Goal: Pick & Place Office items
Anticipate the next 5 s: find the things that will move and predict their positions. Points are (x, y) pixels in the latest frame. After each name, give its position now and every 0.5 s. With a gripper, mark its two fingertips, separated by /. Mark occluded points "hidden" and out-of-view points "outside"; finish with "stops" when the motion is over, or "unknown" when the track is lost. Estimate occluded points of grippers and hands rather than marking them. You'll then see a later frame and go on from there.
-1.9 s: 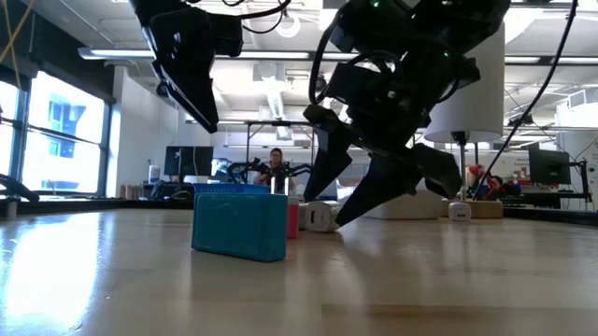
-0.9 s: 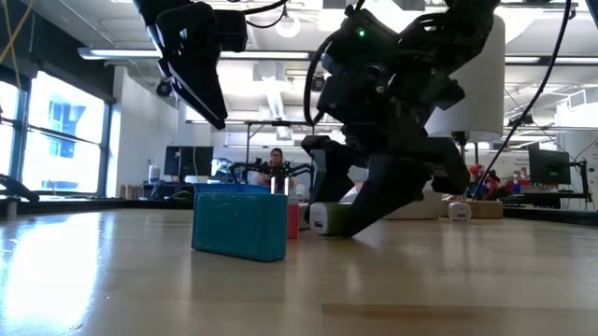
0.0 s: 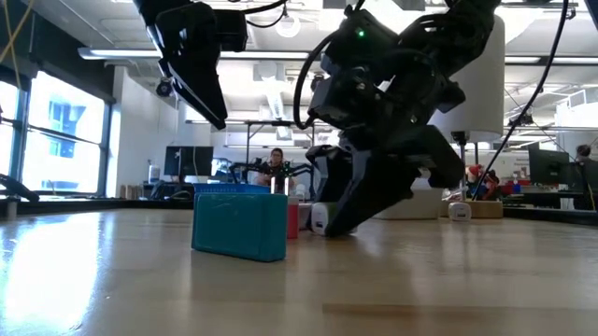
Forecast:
white and green USB charger: (334, 219) (349, 211) (387, 170) (383, 130) (385, 144) (387, 162) hidden hidden hidden hidden hidden
robot's left gripper: (223, 126)/(224, 118) (218, 147)/(222, 141) (219, 145)/(220, 138) (209, 149)/(210, 143) (197, 144)/(191, 137) (196, 143)/(190, 135) (196, 142)/(189, 135) (196, 143)/(189, 135) (191, 143)/(185, 135) (186, 143)/(180, 133) (197, 146)/(203, 139)
robot's right gripper: (342, 253)/(325, 246) (351, 248)/(342, 243) (391, 190)/(387, 184) (371, 135)/(374, 133) (383, 156)/(389, 155) (380, 177)/(386, 175) (383, 197)/(390, 194) (378, 195)/(388, 191) (376, 145)/(385, 145) (387, 104)/(389, 111) (397, 92)/(395, 103)

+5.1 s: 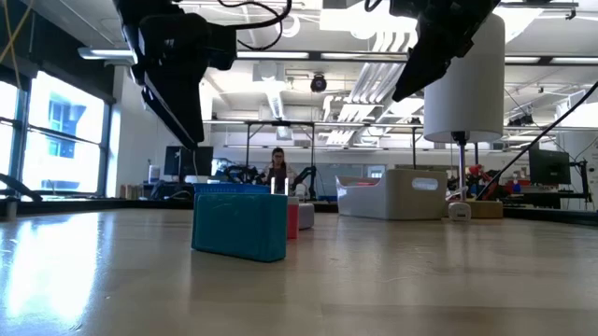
light gray power adapter: (299, 216) (299, 216) (299, 216) (299, 216) (299, 216) (299, 216) (299, 216) (293, 212) (262, 191) (280, 135) (301, 87)
robot's left gripper: (196, 148)/(201, 141) (196, 155)/(206, 146) (236, 166)/(259, 148) (275, 188)/(306, 169) (270, 203)/(303, 192) (273, 204)/(305, 195) (273, 225)/(305, 223) (263, 231)/(280, 236) (268, 198)/(278, 204) (281, 122)/(287, 132) (301, 82)/(306, 96)
robot's right gripper: (398, 91)/(396, 102) (398, 90)/(396, 101) (397, 89)/(396, 101) (399, 90)/(397, 102) (399, 90)/(398, 102) (398, 89)/(397, 101) (397, 89)/(396, 101) (397, 89)/(396, 101) (418, 95)/(418, 109) (392, 78)/(393, 110) (373, 46)/(373, 89)

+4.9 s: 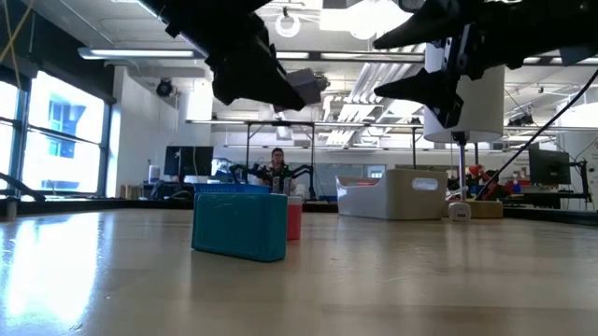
light gray power adapter: (295, 90) (321, 75) (310, 92) (314, 87) (317, 84) (319, 85) (321, 87) (326, 91) (331, 94) (369, 123) (405, 119)
robot's left gripper: (294, 90)/(300, 104) (322, 75)/(327, 89) (316, 83)/(320, 101) (317, 86)/(320, 103) (316, 82)/(320, 99) (318, 79)/(322, 96) (322, 83)/(327, 99) (322, 81)/(327, 97) (324, 81)/(329, 102) (320, 87)/(324, 109) (320, 91)/(324, 113)
robot's right gripper: (373, 51)/(375, 93) (364, 8)/(354, 62) (332, 55)/(331, 101) (346, 44)/(338, 96) (383, 49)/(372, 102) (346, 47)/(345, 86) (314, 52)/(315, 92) (296, 65)/(299, 94) (299, 79)/(301, 94) (346, 125)/(352, 130) (392, 122)/(400, 121)

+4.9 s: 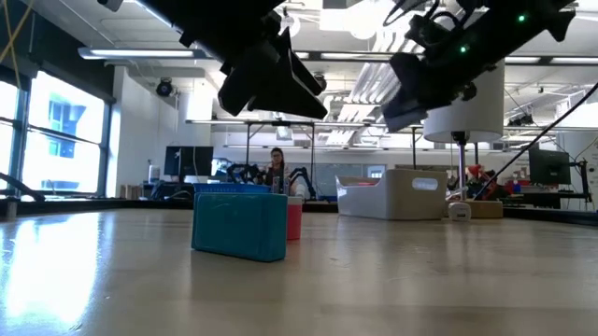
light gray power adapter: (404, 112) (411, 146) (399, 167) hidden hidden hidden hidden hidden hidden hidden hidden
robot's left gripper: (320, 91)/(324, 112) (327, 102)/(331, 118) (329, 104)/(334, 118) (332, 106)/(336, 117) (332, 107)/(337, 117) (335, 108)/(338, 117) (329, 115)/(332, 123) (328, 115)/(330, 124) (328, 116)/(331, 123) (324, 120)/(327, 128) (320, 126)/(322, 134)
robot's right gripper: (384, 116)/(392, 116) (398, 148)/(406, 146) (388, 167)/(396, 165) (385, 189)/(394, 186) (376, 189)/(387, 187) (371, 184)/(390, 179) (374, 151)/(389, 147) (443, 155)/(458, 162) (463, 170)/(491, 172) (462, 196)/(490, 192) (449, 199)/(476, 196)

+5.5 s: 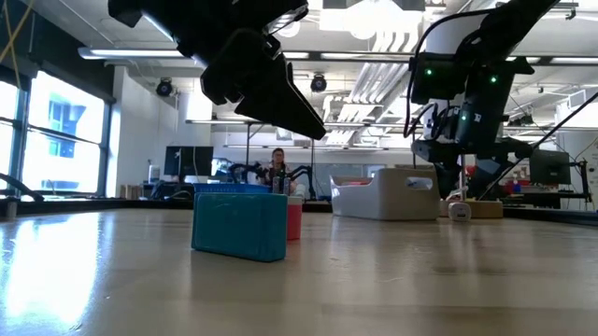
small white USB charger: (460, 212) (458, 212) (457, 212) (464, 208) (470, 178) (464, 140) hidden hidden hidden hidden hidden
robot's left gripper: (320, 126)/(321, 134) (319, 126)/(321, 135) (319, 127)/(320, 136) (318, 128)/(319, 137) (318, 128)/(319, 137) (318, 128)/(319, 137) (314, 132)/(315, 142) (306, 146)/(300, 155) (302, 150)/(300, 154) (263, 142)/(247, 145) (217, 163)/(164, 167)
robot's right gripper: (446, 198)/(474, 196) (437, 211)/(464, 207) (444, 217)/(466, 212) (452, 216)/(462, 213) (477, 195)/(487, 192) (427, 114)/(436, 114) (381, 124)/(390, 124) (374, 177)/(383, 175) (368, 178)/(387, 175) (360, 137)/(376, 142) (361, 86)/(372, 102)

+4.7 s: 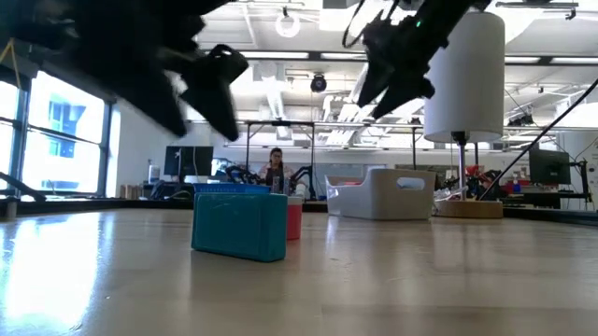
robot's left gripper: (237, 138)/(193, 134) (222, 169)/(179, 173) (221, 184)/(181, 182) (223, 175)/(173, 170) (237, 176)/(182, 173) (231, 192)/(170, 185) (237, 210)/(181, 214) (245, 233)/(186, 237) (245, 246)/(196, 246) (240, 249)/(205, 252) (233, 246)/(211, 248)
robot's right gripper: (359, 111)/(374, 121) (364, 71)/(372, 91) (364, 29)/(365, 58) (374, 17)/(372, 50) (371, 20)/(370, 51) (368, 16)/(367, 48) (365, 11)/(365, 44) (364, 2)/(364, 38) stops

